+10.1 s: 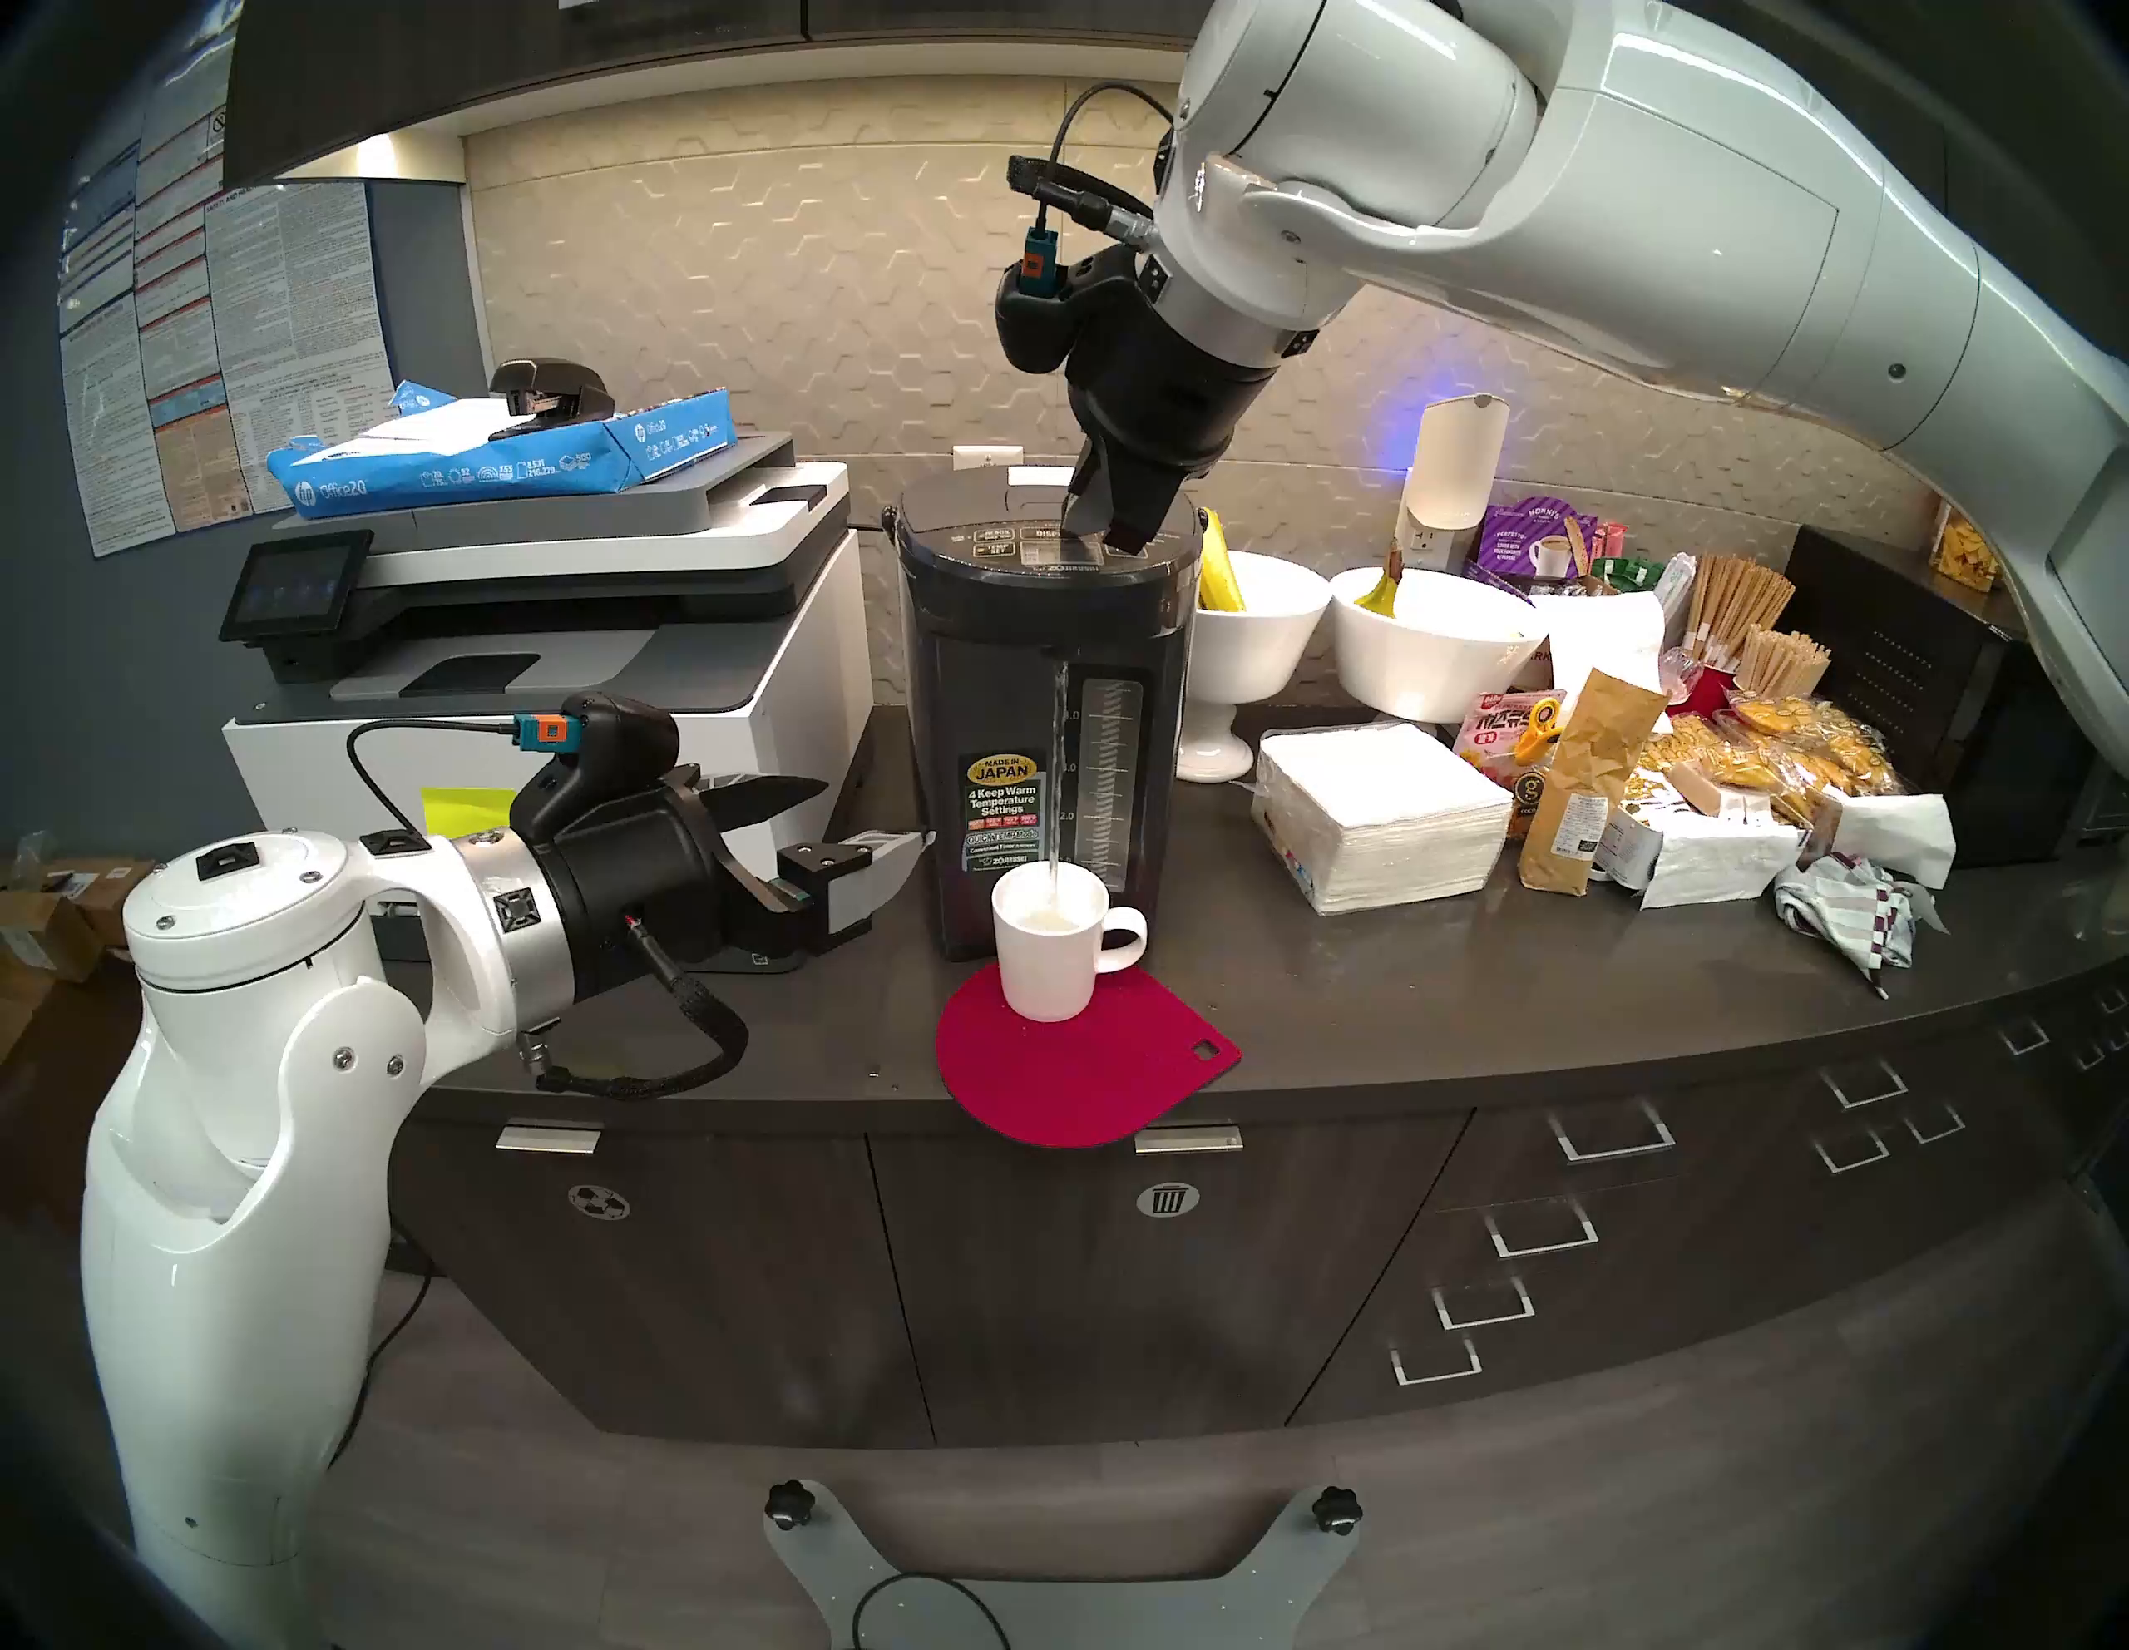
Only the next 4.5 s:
robot's right gripper: (1081, 530)/(1080, 534) (1081, 530)/(1080, 533) (1080, 529)/(1079, 533) (1078, 529)/(1078, 533) (1075, 528)/(1074, 532) (1074, 528)/(1073, 532) (1069, 524)/(1069, 528) (1072, 517)/(1072, 521) (1150, 438)/(1149, 441) (1224, 253)/(1222, 256)

